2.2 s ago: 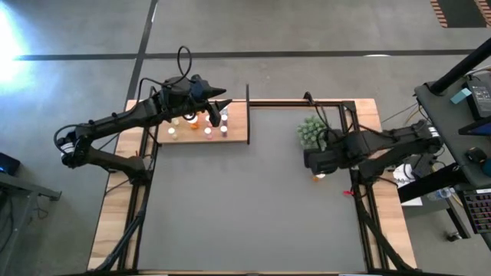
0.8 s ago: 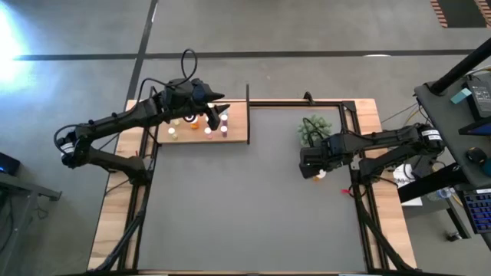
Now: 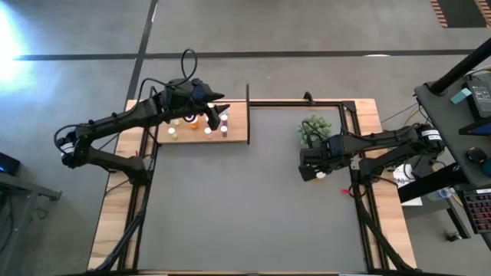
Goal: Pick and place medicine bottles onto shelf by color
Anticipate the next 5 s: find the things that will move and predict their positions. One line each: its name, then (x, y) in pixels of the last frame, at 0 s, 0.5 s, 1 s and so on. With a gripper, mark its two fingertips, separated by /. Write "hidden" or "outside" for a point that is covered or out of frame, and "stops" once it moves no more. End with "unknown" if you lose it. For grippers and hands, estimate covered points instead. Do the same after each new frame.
orange bottle with white cap: (318, 176) (318, 176) (316, 177) (311, 176) (292, 172) (271, 169) hidden hidden hidden (241, 164) (241, 164)
robot's left gripper: (224, 96)/(229, 104) (224, 96)/(229, 104) (224, 96)/(229, 104) (224, 96)/(229, 104) (222, 98)/(227, 106) (208, 105)/(213, 113) (207, 105)/(212, 113) (207, 109)/(212, 117) stops
robot's right gripper: (308, 175)/(323, 170) (308, 175)/(324, 170) (305, 177)/(318, 172) (305, 180)/(313, 176) (282, 175)/(291, 171) (255, 174)/(262, 168) (244, 170)/(250, 163) (238, 169)/(243, 161) (237, 170)/(244, 161) (242, 164)/(249, 152) (261, 166)/(267, 153)

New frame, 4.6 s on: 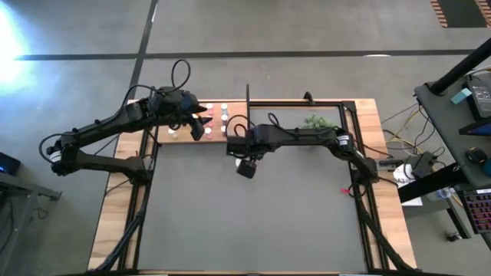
robot's left gripper: (207, 110)/(212, 118) (208, 111)/(212, 118) (223, 112)/(228, 117) (245, 122)/(249, 129) (247, 130)/(249, 136) (243, 135)/(246, 142) (237, 147)/(240, 153) (240, 157)/(240, 167) (246, 156)/(246, 166) (251, 155)/(251, 165) (245, 152)/(249, 164)
robot's right gripper: (246, 163)/(252, 150) (262, 167)/(268, 154) (275, 164)/(278, 153) (289, 164)/(291, 153) (293, 163)/(295, 153) (297, 165)/(300, 158) stops

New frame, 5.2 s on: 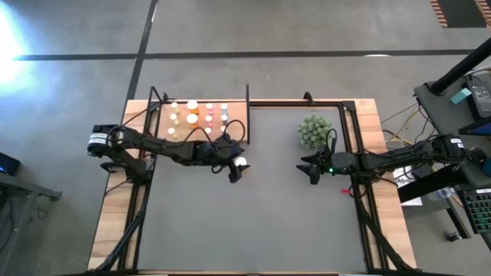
orange bottle with white cap: (241, 164) (241, 164) (240, 163) (238, 159) (227, 151) (197, 140) (195, 137) (193, 135) stops
robot's left gripper: (244, 151)/(249, 165) (239, 154)/(244, 167) (237, 155)/(242, 167) (239, 157)/(242, 164) (224, 145)/(229, 152) (191, 138)/(198, 142) (186, 136)/(193, 140) (187, 132)/(195, 135) (186, 130)/(194, 133) (187, 130)/(195, 133) (186, 127)/(198, 131)

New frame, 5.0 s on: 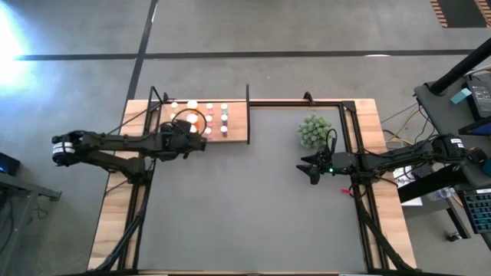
robot's left gripper: (186, 127)/(198, 131) (186, 110)/(197, 117) (177, 110)/(186, 121) (176, 118)/(184, 128) (182, 122)/(188, 131) (188, 129)/(193, 138) (190, 132)/(195, 141) stops
robot's right gripper: (296, 165)/(300, 158) (296, 165)/(300, 158) (296, 165)/(300, 158) (296, 165)/(300, 158) (296, 165)/(300, 158) (296, 165)/(300, 158) (296, 165)/(300, 158) (296, 165)/(300, 158) (296, 165)/(300, 158) (296, 165)/(300, 158) (302, 156)/(303, 145)

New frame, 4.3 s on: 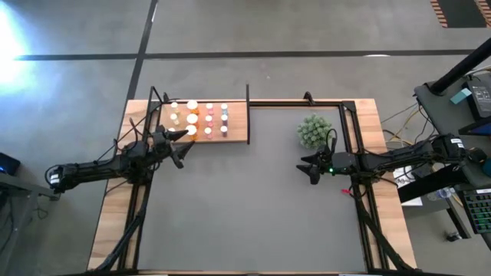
robot's right gripper: (296, 165)/(300, 158) (296, 162)/(297, 154) (315, 147)/(316, 134) (323, 143)/(323, 130) stops

